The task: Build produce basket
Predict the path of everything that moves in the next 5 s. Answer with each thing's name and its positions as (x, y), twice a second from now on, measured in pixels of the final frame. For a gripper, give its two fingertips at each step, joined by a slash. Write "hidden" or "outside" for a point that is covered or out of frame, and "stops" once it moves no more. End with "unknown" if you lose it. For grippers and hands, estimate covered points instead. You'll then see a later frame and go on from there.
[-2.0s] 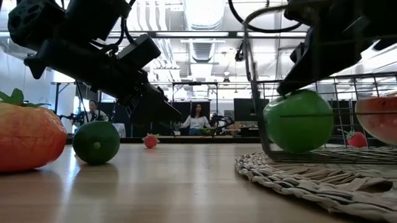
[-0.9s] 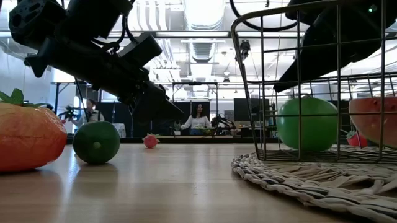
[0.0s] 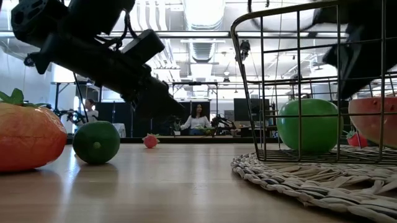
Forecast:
green apple: (308, 126) (301, 126) (295, 126) (290, 126) stops
red-yellow mango: hidden hidden hidden hidden hidden hidden hidden hidden (110, 134) (149, 99) (184, 64)
robot's left gripper: (173, 96)/(186, 110) (215, 96)/(229, 105) (236, 97)/(252, 108) (214, 89)/(222, 104) (130, 75)/(144, 81) (82, 91)/(101, 96) (77, 113)/(101, 117) (83, 128)/(106, 132) (92, 135)/(109, 139) (138, 115)/(149, 114) (199, 36)/(206, 28)
robot's right gripper: (346, 95)/(346, 95) (334, 112)/(334, 112) (325, 108)/(325, 108) (313, 58)/(313, 58) (273, 12)/(273, 12) (266, 26)/(266, 26) (268, 25)/(268, 25) (281, 16)/(281, 16) (287, 17)/(287, 17) (316, 36)/(316, 36) (282, 12)/(282, 13)

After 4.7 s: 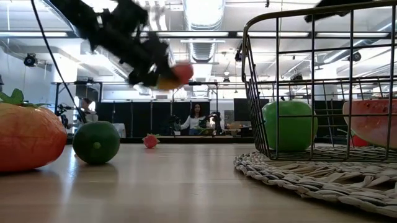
red-yellow mango: (175, 76) (189, 55) (204, 34) (212, 23) (212, 27) (224, 27) (289, 16) (349, 53) (366, 83) (371, 107) (377, 127)
robot's left gripper: (174, 81)/(182, 75) (207, 34)/(214, 26) (212, 37)/(219, 30) (212, 36)/(219, 29) (212, 38)/(219, 31) (209, 52)/(216, 48) (200, 72)/(207, 70) (200, 72)/(207, 69) (201, 70)/(208, 66) stops
robot's right gripper: (307, 19)/(307, 19) (260, 17)/(262, 21) (231, 7)/(240, 21) (219, 1)/(226, 20) (214, 7)/(220, 21) (219, 14)/(223, 24) outside/(271, 12) (336, 17)/(321, 44) (368, 57)/(344, 87) outside/(370, 98) (384, 67)/(361, 91)

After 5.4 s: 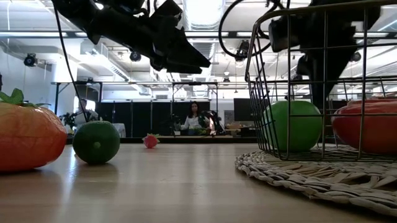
red-yellow mango: (381, 128) (389, 126) (391, 127) (393, 127) stops
robot's left gripper: (201, 69)/(208, 64) (201, 70)/(208, 65) (200, 72)/(207, 68) (164, 88)/(175, 90) (74, 98)/(80, 86) outside outside outside outside outside outside
robot's right gripper: (323, 96)/(320, 99) (349, 106)/(349, 106) (366, 84)/(366, 84) (287, 52)/(287, 52) (249, 37)/(249, 37) (252, 50)/(252, 50) stops

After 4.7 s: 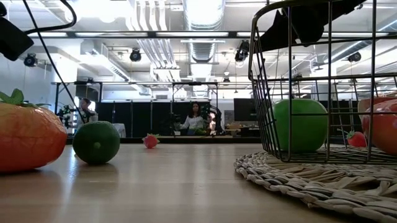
red-yellow pear: hidden hidden hidden (136, 3) (247, 2) (291, 56) (311, 92) (321, 115) stops
robot's left gripper: outside outside outside outside outside (268, 39)/(268, 39) (279, 60)/(279, 59) (290, 60)/(290, 57) (224, 49)/(223, 48) (127, 79)/(127, 78) (28, 77)/(27, 72)
robot's right gripper: (251, 51)/(251, 51) (252, 51)/(252, 51) (260, 39)/(260, 39) outside outside outside outside outside outside (287, 8)/(287, 8) (211, 48)/(211, 48)

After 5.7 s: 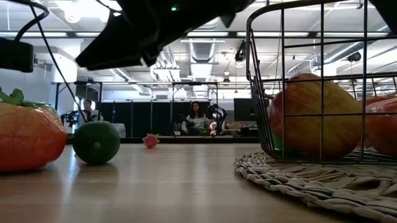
wire basket: (336, 82) (336, 82) (336, 82) (336, 82) (336, 82) (336, 82) (333, 82) (330, 81) (326, 81) stops
green apple: (295, 126) (295, 126) (295, 126) (295, 126) (295, 126) (295, 126) (290, 126) (282, 126) (274, 126) stops
red-yellow pear: (316, 116) (316, 116) (316, 116) (316, 116) (316, 116) (316, 116) (315, 116) (312, 116) (309, 116) stops
green apple: (34, 131) (50, 131) (66, 131) (144, 67) (251, 39) (326, 67) (342, 94) (342, 105) (342, 116) (343, 121) (344, 122)
dark green lime: (96, 142) (106, 142) (116, 142) stops
robot's left gripper: outside (36, 141)/(36, 141) (37, 144)/(37, 144) (38, 143)/(38, 143) (60, 127)/(61, 126) (69, 118)/(69, 118) (70, 116)/(71, 116) (66, 115)/(65, 115) (68, 113)/(67, 113) (68, 112)/(68, 112) (64, 101)/(61, 100)
robot's right gripper: (97, 66)/(102, 69) (74, 94)/(84, 96) (78, 102)/(78, 102) (132, 62)/(132, 62) (254, 5)/(254, 5) (315, 56)/(315, 56) (318, 80)/(318, 80) (308, 70)/(308, 70) (322, 92)/(322, 92) (321, 88)/(325, 88) (292, 45)/(295, 45)

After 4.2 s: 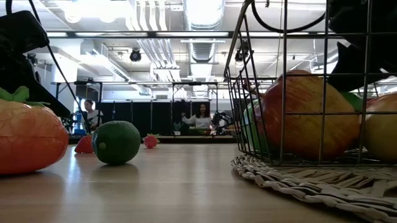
orange persimmon: (17, 136) (17, 136) (17, 136) (17, 136) (17, 136) (17, 136) (17, 136) (19, 136) (23, 135) (36, 134) (47, 134)
robot's left gripper: (68, 113)/(67, 113) (71, 105)/(71, 104) (75, 80)/(72, 79) (113, 65)/(113, 65) (109, 60)/(106, 59) outside outside outside outside outside outside
robot's right gripper: (327, 97)/(327, 97) (313, 73)/(317, 73) (283, 24)/(285, 24) (278, 25)/(279, 23) (279, 28)/(282, 28) (272, 14)/(274, 15) outside (255, 1)/(256, 3) outside outside outside

